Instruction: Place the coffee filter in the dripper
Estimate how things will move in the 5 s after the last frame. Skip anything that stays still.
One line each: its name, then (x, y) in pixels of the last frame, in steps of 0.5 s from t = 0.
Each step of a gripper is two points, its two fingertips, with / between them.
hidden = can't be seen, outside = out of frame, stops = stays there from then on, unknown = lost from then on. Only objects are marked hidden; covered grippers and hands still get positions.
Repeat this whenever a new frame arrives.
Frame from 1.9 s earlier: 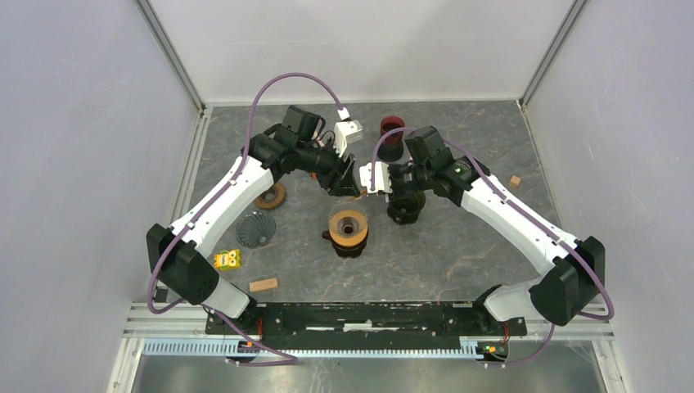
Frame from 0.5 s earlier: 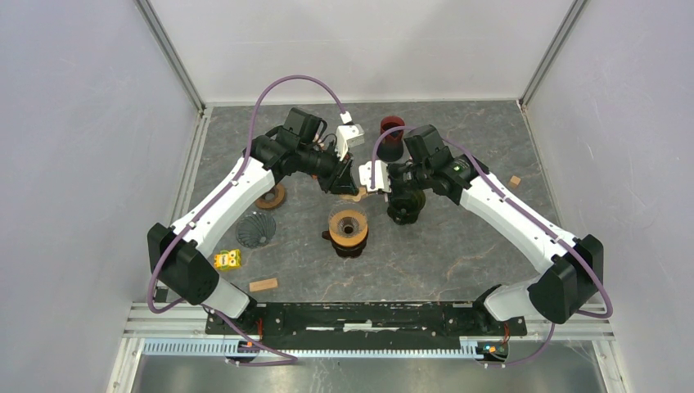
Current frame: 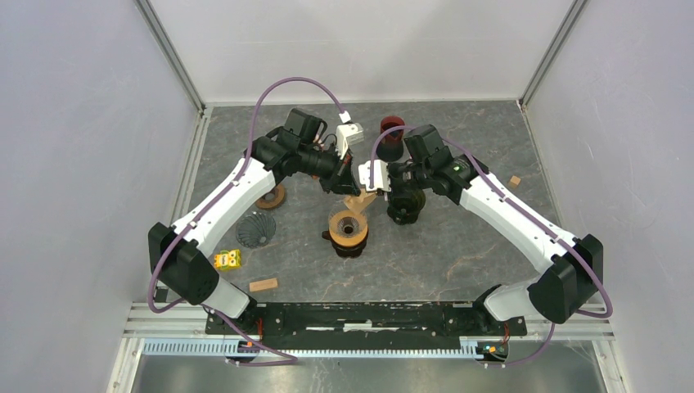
brown paper coffee filter: (361, 198) (364, 199) (370, 197) (373, 196) (374, 195) (377, 195) stops
robot's left gripper: (360, 193)/(360, 193) (363, 188)/(363, 188) (370, 182)/(370, 182) stops
robot's right gripper: (375, 190)/(374, 187) (380, 190)/(378, 174) (389, 178)/(388, 165) (386, 181)/(386, 173) (387, 182)/(387, 175) (386, 182)/(385, 177) (387, 179)/(387, 179) (388, 178)/(388, 178) (388, 180)/(388, 180) stops

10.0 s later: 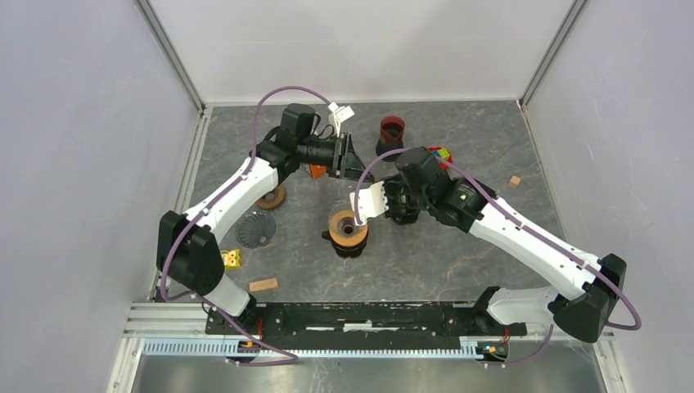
robot's right gripper: (383, 183)/(383, 183) (383, 183)/(383, 183) (383, 184)/(383, 184) (383, 184)/(383, 184) (385, 185)/(385, 185) (386, 189)/(386, 189) (387, 197)/(386, 193) (390, 199)/(386, 180) (388, 188)/(385, 166) (384, 189)/(380, 166) (381, 192)/(377, 176)

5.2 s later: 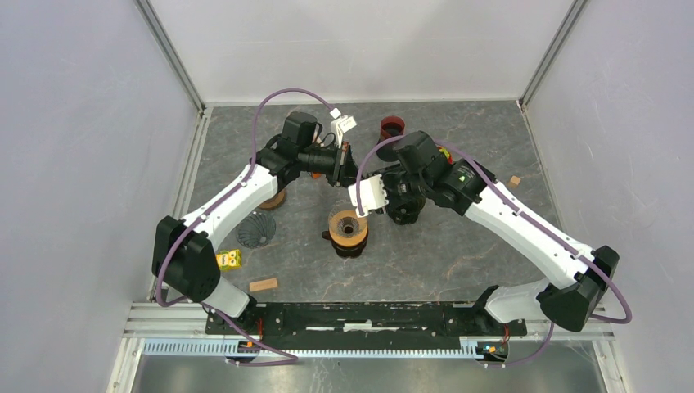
robot's right gripper: (381, 192)/(377, 179) (382, 194)/(379, 185) (379, 192)/(379, 192) (381, 196)/(381, 196) (381, 196)/(381, 196) (381, 195)/(381, 195) (383, 192)/(383, 192) (382, 190)/(382, 190) (384, 192)/(384, 192) (388, 198)/(388, 198) (388, 197)/(388, 197)

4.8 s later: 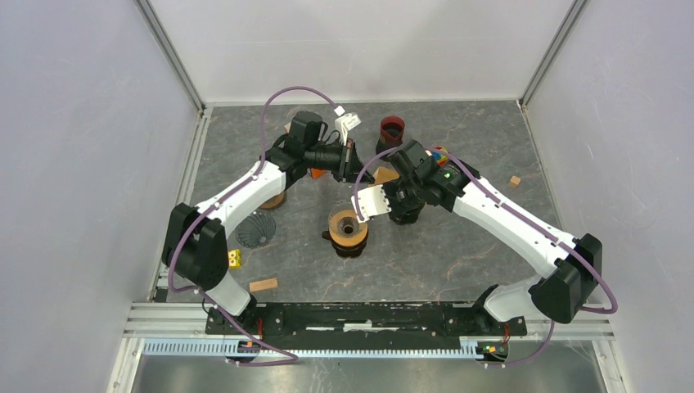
brown paper coffee filter: (385, 181) (379, 177) (364, 185) (353, 201) (349, 209) (347, 211) (346, 213) (345, 215) stops
robot's left gripper: (374, 179)/(374, 179) (366, 179)/(366, 179) (347, 185)/(347, 185) (340, 207)/(340, 207) (338, 211)/(338, 211) (336, 209)/(336, 209) (336, 209)/(336, 209) (334, 210)/(335, 211) (331, 201)/(337, 206) (330, 193)/(340, 200) (334, 194)/(345, 202)
robot's right gripper: (390, 200)/(390, 200) (378, 191)/(378, 191) (366, 208)/(366, 208) (359, 220)/(359, 220) (357, 227)/(357, 227) (358, 233)/(355, 228) (365, 242)/(354, 225) stops

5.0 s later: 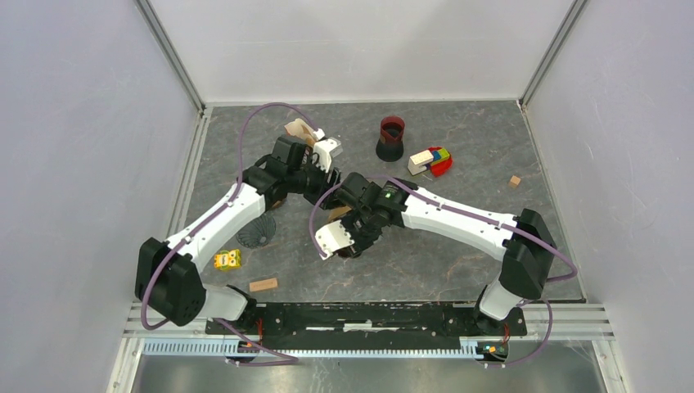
robot's left gripper: (334, 194)/(345, 202) (331, 199)/(344, 208) (331, 199)/(345, 210) (329, 205)/(342, 217) (329, 198)/(344, 212) (329, 191)/(345, 207) (328, 197)/(343, 212) (323, 203)/(338, 218) stops

